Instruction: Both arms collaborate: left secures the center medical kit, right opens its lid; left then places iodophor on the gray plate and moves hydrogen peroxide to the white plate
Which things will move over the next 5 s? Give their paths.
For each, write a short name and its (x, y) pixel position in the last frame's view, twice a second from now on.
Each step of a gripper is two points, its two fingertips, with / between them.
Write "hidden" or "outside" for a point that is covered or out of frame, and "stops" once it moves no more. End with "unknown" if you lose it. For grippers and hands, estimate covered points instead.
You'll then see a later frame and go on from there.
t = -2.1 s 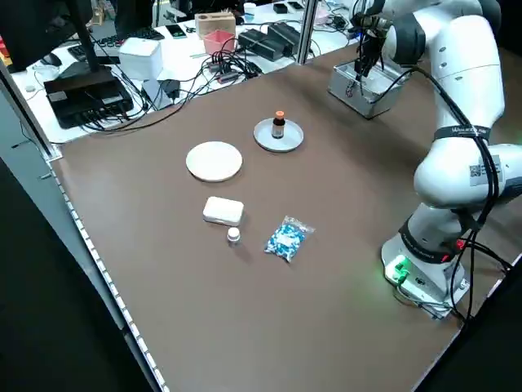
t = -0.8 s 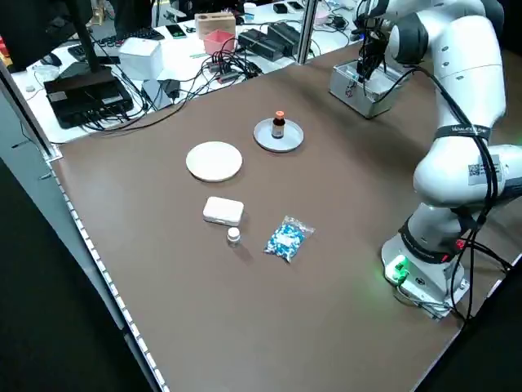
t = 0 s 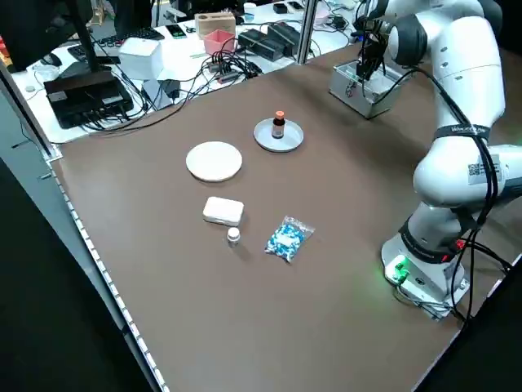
small white bottle with teal label: hidden hidden hidden hidden hidden (346, 59) (322, 55) hidden hidden hidden hidden
black robot gripper: (367, 81)/(358, 74) (366, 81)/(358, 75) (365, 81)/(358, 77) (362, 76)/(356, 71) (360, 70)/(354, 65) (357, 64)/(352, 58) (336, 56)/(330, 51) (304, 54)/(298, 49) (270, 70)/(265, 64) (239, 98)/(235, 91) (227, 124)/(222, 117)

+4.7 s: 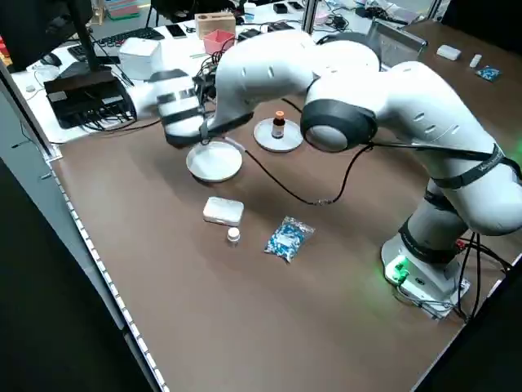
black robot gripper: (229, 107)/(225, 100) (226, 132)/(221, 126) (224, 150)/(219, 144) (224, 158)/(219, 151) (227, 154)/(219, 145) (230, 148)/(221, 135) (233, 142)/(222, 125) (247, 116)/(235, 101) (263, 88)/(250, 73) (277, 68)/(263, 56) (287, 53)/(276, 42)

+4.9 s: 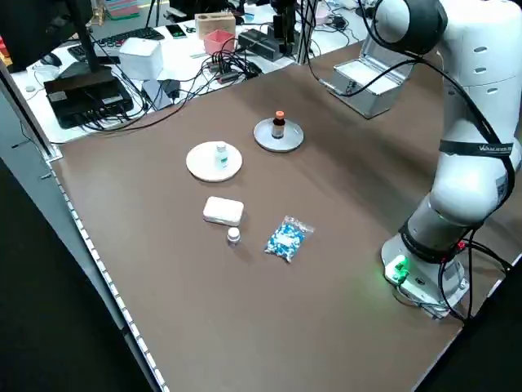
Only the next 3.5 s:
black robot gripper: (288, 54)/(275, 43) (279, 45)/(282, 36) (269, 35)/(289, 28) (275, 18)/(297, 12) (279, 9)/(303, 4) (281, 15)/(306, 9) stops

